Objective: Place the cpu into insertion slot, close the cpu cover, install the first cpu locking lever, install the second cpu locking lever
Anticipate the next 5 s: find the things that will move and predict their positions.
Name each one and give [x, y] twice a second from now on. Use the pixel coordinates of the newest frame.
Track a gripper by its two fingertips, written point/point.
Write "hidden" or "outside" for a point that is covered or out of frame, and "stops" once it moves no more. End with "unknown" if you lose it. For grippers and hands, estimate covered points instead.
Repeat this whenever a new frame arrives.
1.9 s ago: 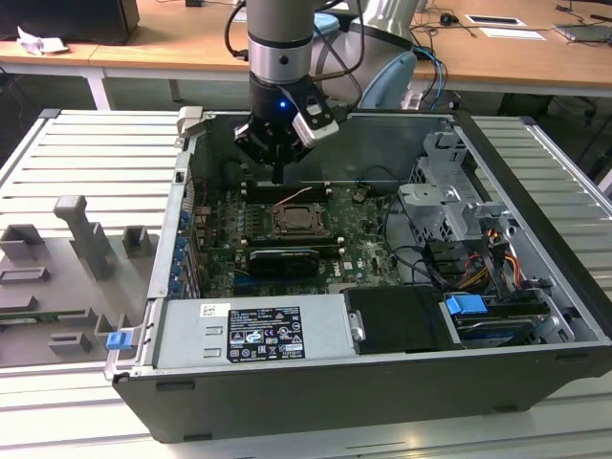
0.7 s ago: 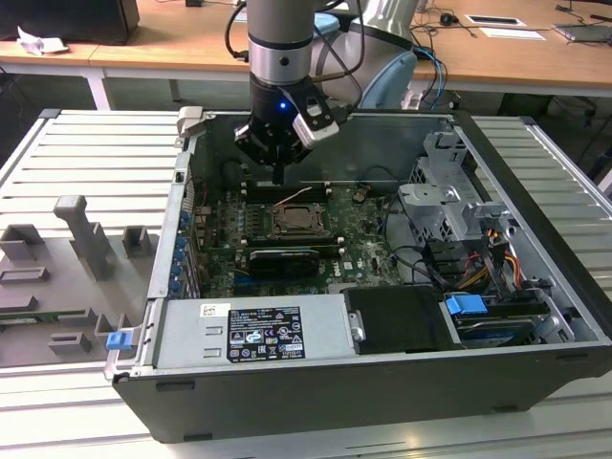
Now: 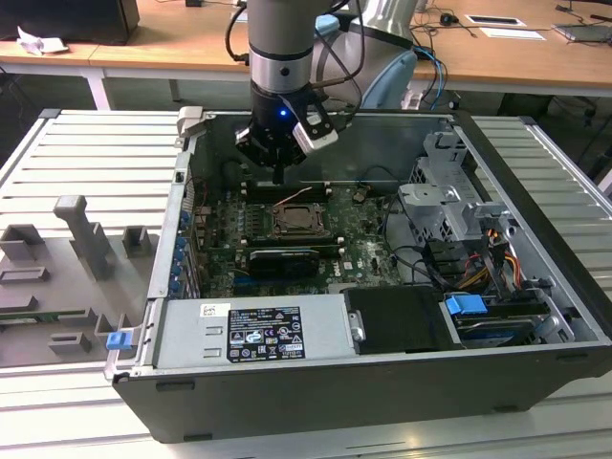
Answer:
gripper: [277, 183]/[277, 183] [279, 187]/[279, 187] [280, 188]/[280, 188] [282, 188]/[281, 188] [282, 188]/[282, 188] [284, 189]/[283, 189] [286, 192]/[285, 192] [289, 193]/[288, 193] stops

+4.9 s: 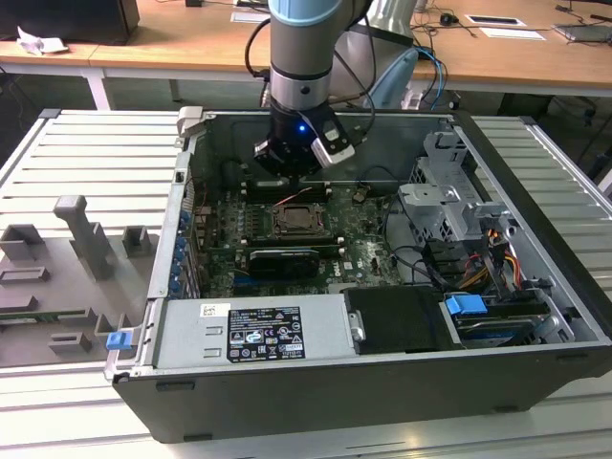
gripper: [292, 194]/[292, 194] [294, 194]/[294, 194] [299, 195]/[298, 195] [302, 198]/[301, 198] [303, 200]/[303, 200] [304, 203]/[304, 203] [305, 204]/[304, 204] [305, 206]/[304, 206] [304, 205]/[304, 205] stops

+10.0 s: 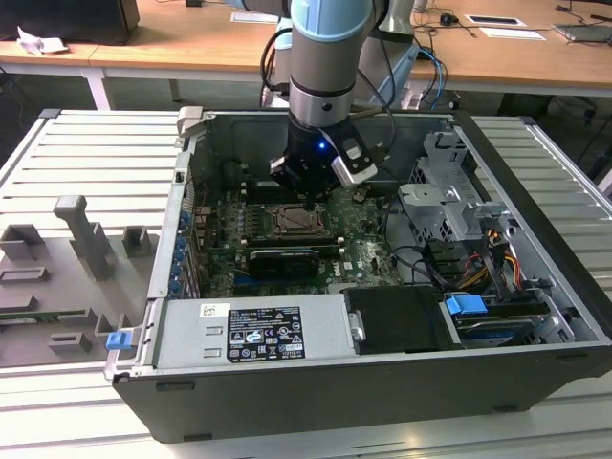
gripper: [308, 211]/[308, 211] [309, 208]/[308, 208] [309, 211]/[309, 211] [310, 216]/[310, 216] [310, 219]/[310, 219] [310, 220]/[310, 220] [311, 227]/[311, 227] [312, 229]/[312, 229] [313, 232]/[312, 233] [313, 238]/[313, 238] [314, 241]/[314, 241]

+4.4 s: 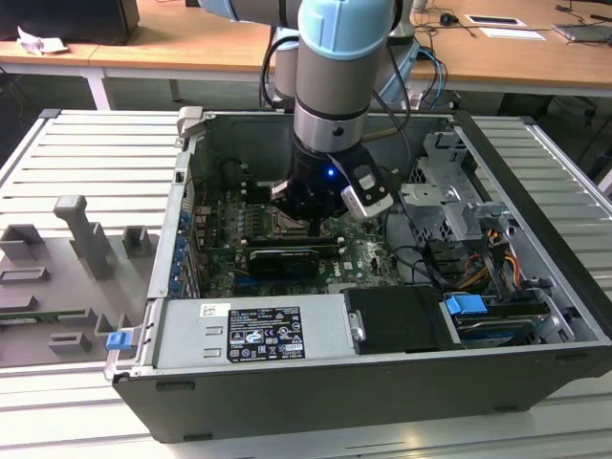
gripper: [313, 237]/[313, 237] [314, 240]/[314, 240] [313, 239]/[313, 239] [307, 235]/[307, 235] [298, 231]/[298, 231] [291, 230]/[291, 231] [291, 231]/[291, 231] [291, 231]/[291, 231] [291, 231]/[290, 231] [281, 231]/[281, 231] [280, 235]/[279, 235]

